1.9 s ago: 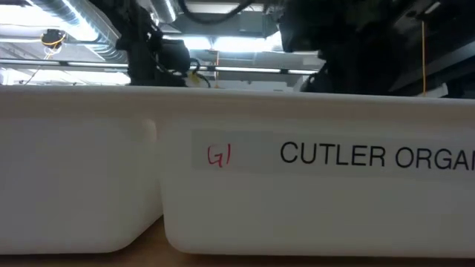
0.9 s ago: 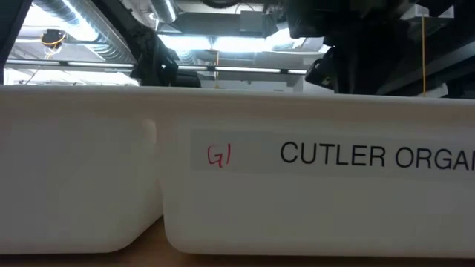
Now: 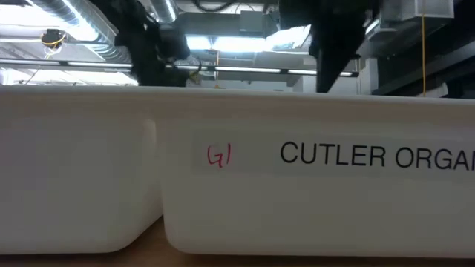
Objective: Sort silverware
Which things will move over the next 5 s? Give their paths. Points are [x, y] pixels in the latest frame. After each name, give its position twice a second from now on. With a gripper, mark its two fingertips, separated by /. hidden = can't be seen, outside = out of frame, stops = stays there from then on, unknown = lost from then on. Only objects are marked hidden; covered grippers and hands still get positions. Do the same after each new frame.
metal utensil: hidden [218, 78] [231, 61] [233, 57] [238, 52] [242, 47] [248, 49] [257, 59] [278, 69] [281, 77] [284, 86]
left gripper: [157, 111]/[163, 111] [218, 80]/[223, 76] [231, 59]/[236, 54] [233, 55]/[239, 51] [235, 50]/[240, 45] [237, 44]/[241, 39] [234, 45]/[243, 38] [222, 55]/[239, 50] [201, 72]/[216, 69] [183, 82]/[197, 80] [165, 92]/[177, 90]
right gripper: [318, 93]/[325, 93] [258, 79]/[266, 82] [229, 45]/[239, 50] [232, 44]/[242, 49] [235, 46]/[244, 50] [237, 49]/[246, 50] [239, 53]/[247, 53] [243, 59]/[251, 61] [264, 72]/[271, 73] [298, 91]/[306, 92] [332, 111]/[341, 111]

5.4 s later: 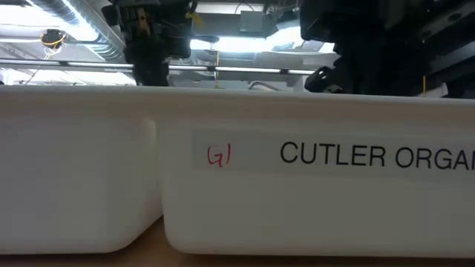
white labeled cutlery bin: [318, 172] [318, 172] [318, 172] [318, 172] [318, 172] [318, 172] [318, 172] [318, 172] [328, 173] stops
plain white bin: [77, 168] [77, 168] [77, 168] [77, 168] [77, 168] [77, 168] [77, 168] [77, 168] [86, 168] stops
left gripper: [150, 100]/[162, 99] [122, 102]/[134, 101] [95, 104]/[105, 104] [85, 131]/[108, 131] [85, 148]/[111, 148] [59, 128]/[85, 128] [74, 151]/[95, 151] [89, 174]/[104, 174] [84, 176]/[94, 176] [67, 148]/[76, 148] [48, 113]/[56, 113]
right gripper: [360, 126]/[369, 126] [349, 121]/[359, 121] [338, 115]/[349, 115] [344, 100]/[355, 100] [341, 80]/[353, 76] [343, 82]/[355, 78] [343, 82]/[355, 78] [343, 82]/[355, 78] [350, 85]/[362, 82] [354, 87]/[366, 83] [358, 88]/[370, 85]

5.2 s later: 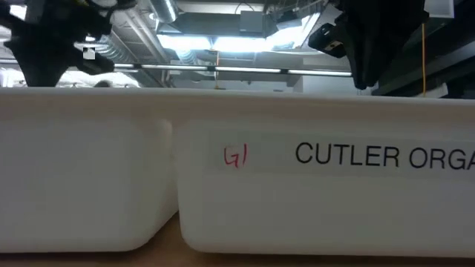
metal spoon: [93, 89] [180, 80] [268, 71] [321, 65] hidden hidden hidden hidden hidden hidden hidden
left gripper: [40, 99]/[48, 99] [127, 102]/[135, 100] [214, 104]/[221, 101] [256, 114]/[265, 110] [244, 116]/[260, 109] [234, 89]/[254, 81] [201, 77]/[217, 76] [188, 84]/[202, 86] [186, 87]/[199, 89] stops
right gripper: [359, 89]/[371, 85] [359, 73]/[370, 70] [358, 56]/[369, 54] [351, 56]/[360, 54] [334, 80]/[340, 79] [315, 102]/[327, 102] [308, 119]/[328, 119] [306, 128]/[327, 128] [304, 133]/[324, 133] [305, 140]/[323, 140] [307, 145]/[321, 145]

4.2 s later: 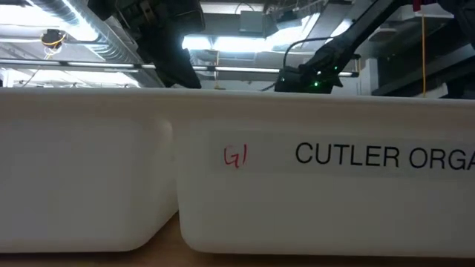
metal table knife: hidden hidden hidden hidden hidden [298, 97] [321, 69] [356, 62] [379, 82] hidden hidden
left gripper: [186, 88]/[200, 89] [186, 88]/[200, 89] [186, 88]/[200, 89] [186, 88]/[200, 89] [186, 88]/[200, 89] [163, 87]/[172, 87] [151, 70]/[159, 70] [150, 69]/[159, 68] [141, 65]/[151, 64] [117, 59]/[131, 54] [91, 65]/[110, 60]
right gripper: [304, 136]/[324, 136] [306, 142]/[322, 142] [308, 145]/[319, 145] [310, 145]/[316, 145] [300, 122]/[306, 122] [284, 103]/[291, 102] [294, 75]/[304, 74] [347, 60]/[359, 59] [397, 88]/[412, 87] [408, 134]/[423, 133] [398, 143]/[416, 143]

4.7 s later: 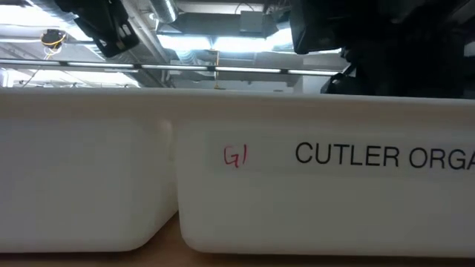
left gripper: [108, 56]/[122, 50] [80, 71]/[101, 66] [53, 85]/[80, 82] [32, 100]/[63, 99] [34, 119]/[64, 118] [36, 137]/[66, 137] [32, 143]/[62, 143] [25, 140]/[54, 140] [17, 133]/[46, 131] [11, 109]/[38, 102] [13, 110]/[38, 102]
right gripper: [412, 152]/[427, 152] [389, 137]/[408, 137] [367, 123]/[390, 123] [349, 111]/[375, 111] outside outside outside outside outside outside outside

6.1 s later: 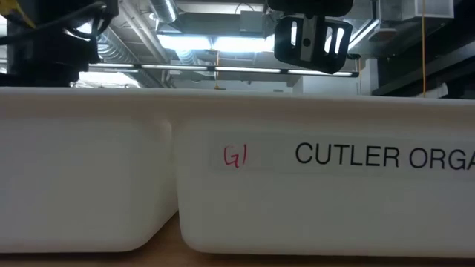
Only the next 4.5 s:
shiny brownish knife: hidden hidden hidden hidden hidden hidden hidden hidden [96, 33] [157, 9]
left gripper: [26, 145]/[52, 145] [26, 160]/[49, 160] [28, 161]/[42, 161] [27, 148]/[34, 148] [22, 129]/[29, 129] [13, 133]/[21, 133] [19, 114]/[30, 116] [29, 89]/[44, 93] [80, 54]/[102, 56] [147, 24]/[178, 19]

